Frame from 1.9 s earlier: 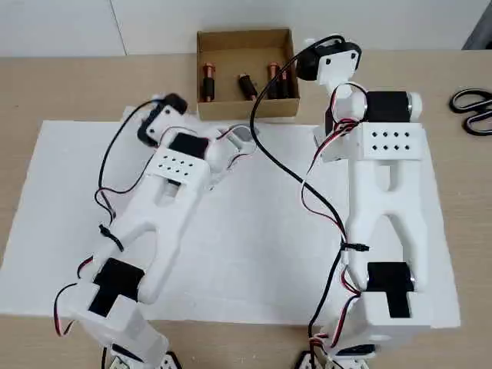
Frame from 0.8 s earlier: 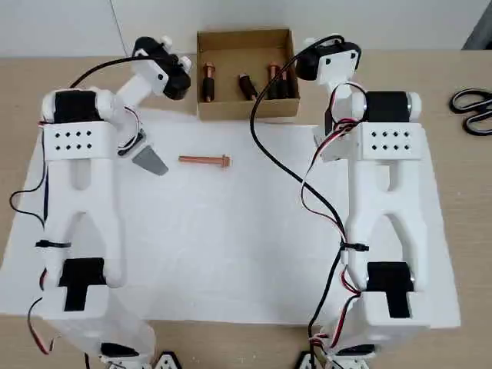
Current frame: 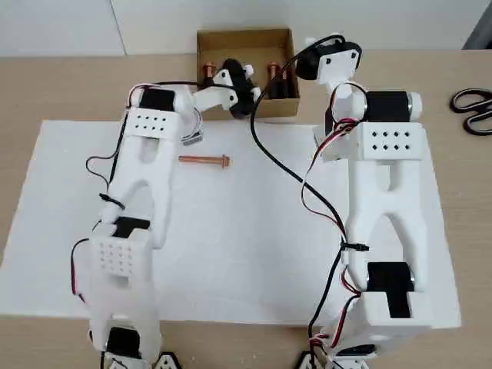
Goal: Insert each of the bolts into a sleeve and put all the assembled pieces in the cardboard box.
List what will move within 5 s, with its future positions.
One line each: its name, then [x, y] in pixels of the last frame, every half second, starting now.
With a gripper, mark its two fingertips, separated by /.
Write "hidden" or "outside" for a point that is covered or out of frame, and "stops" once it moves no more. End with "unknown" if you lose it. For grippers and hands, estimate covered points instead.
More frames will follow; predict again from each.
copper bolt: [204, 160] [204, 160] [204, 160] [208, 160] [211, 160] hidden hidden [165, 140] [170, 153] [187, 144] [208, 115]
left gripper: [175, 128]/[184, 148] [199, 138]/[206, 161] [208, 149]/[213, 178] [213, 152]/[217, 172] [218, 154]/[221, 167] [217, 146]/[220, 153] [193, 126]/[200, 131] [165, 118]/[175, 122] [165, 131]/[177, 133] [180, 121]/[194, 124] [200, 92]/[216, 95]
right gripper: [321, 140]/[335, 138] [321, 140]/[335, 138] [321, 140]/[335, 138] [321, 140]/[335, 138] [321, 140]/[335, 138] [321, 140]/[335, 138] [325, 137]/[339, 135] [344, 160]/[362, 157] [340, 181]/[359, 178] [316, 181]/[334, 178] [294, 178]/[312, 174]

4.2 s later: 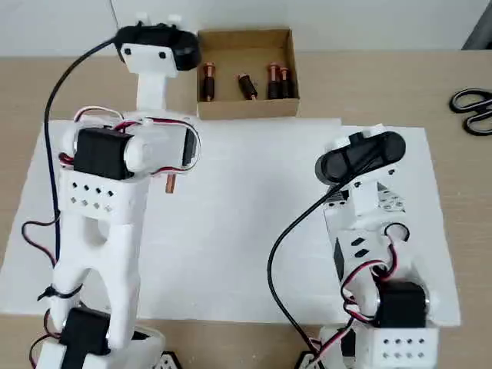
copper bolt: [174, 161] [195, 132] [217, 103] [238, 74] [258, 112] [210, 123] [228, 152] [233, 161] [236, 168] [237, 172] [238, 177]
black sleeve: hidden hidden hidden [274, 177] [268, 190] [255, 198] [251, 201] [248, 208] [246, 212] stops
left gripper: [168, 138]/[181, 141] [188, 109]/[203, 112] [208, 80]/[225, 84] [228, 51]/[248, 55] [248, 95]/[267, 98] [193, 102]/[216, 104] [214, 133]/[232, 131] [219, 142]/[238, 142] [224, 149]/[242, 150] [225, 154]/[243, 155] [227, 159]/[245, 160]
right gripper: [330, 183]/[347, 181] [307, 180]/[325, 177] [285, 177]/[303, 172] [262, 174]/[281, 168] [257, 186]/[276, 181] [244, 195]/[263, 189] [240, 198]/[259, 191] [236, 204]/[255, 197] [234, 207]/[253, 201] stops

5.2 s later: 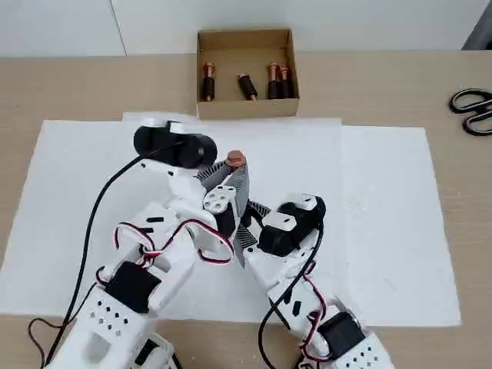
copper bolt: [238, 178] [240, 189] [241, 200] [241, 205] [251, 201] [289, 159] [312, 134] hidden hidden hidden hidden
black sleeve: [246, 212] [246, 213] [246, 213] [245, 214] [253, 206] [289, 163] [311, 138] hidden hidden hidden hidden
left gripper: [228, 161]/[245, 162] [230, 173]/[248, 177] [232, 186]/[251, 191] [230, 192]/[252, 199] [217, 198]/[254, 211] [158, 194]/[195, 200] [122, 192]/[159, 193] [123, 198]/[159, 200] [126, 208]/[161, 212] [120, 208]/[159, 211] [105, 203]/[152, 205]
right gripper: [234, 208]/[252, 201] [234, 208]/[253, 202] [234, 208]/[253, 202] [233, 209]/[252, 203] [242, 199]/[261, 193] [278, 154]/[301, 149] [286, 81]/[308, 77] [254, 33]/[271, 29] [231, 69]/[244, 65] [222, 69]/[239, 65] [224, 43]/[250, 38]

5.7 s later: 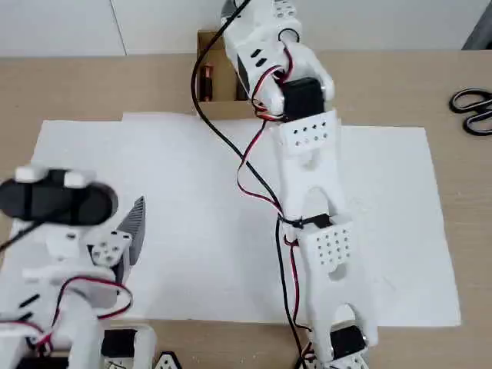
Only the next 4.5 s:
left gripper: [85, 197]/[143, 197] [83, 228]/[139, 228] [95, 230]/[145, 232] [110, 234]/[154, 237] [126, 240]/[164, 243] [138, 244]/[171, 248] stops
right gripper: [226, 6]/[265, 0] [380, 45]/[444, 26] [380, 158]/[433, 150] [368, 197]/[414, 195] [351, 211]/[394, 212] [338, 222]/[378, 226] stops

